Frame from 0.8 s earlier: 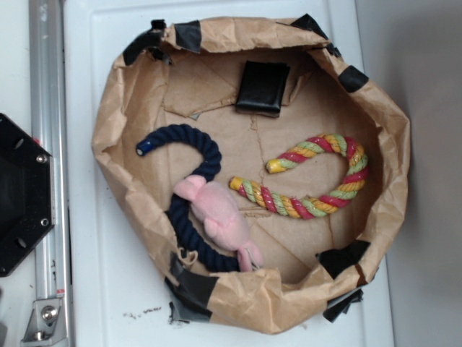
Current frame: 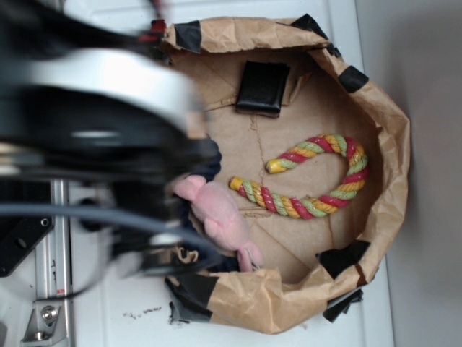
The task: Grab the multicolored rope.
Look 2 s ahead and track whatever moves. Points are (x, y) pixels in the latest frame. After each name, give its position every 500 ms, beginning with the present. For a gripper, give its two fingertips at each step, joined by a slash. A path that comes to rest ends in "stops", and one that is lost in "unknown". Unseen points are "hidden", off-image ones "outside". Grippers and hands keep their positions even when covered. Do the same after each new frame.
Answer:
multicolored rope: (309, 178) (309, 178) (309, 178) (312, 181) (318, 173)
robot gripper: (134, 124)/(134, 187) (273, 141)/(269, 203) (301, 168)/(295, 227) (314, 197)/(309, 227) (326, 192)/(322, 213)

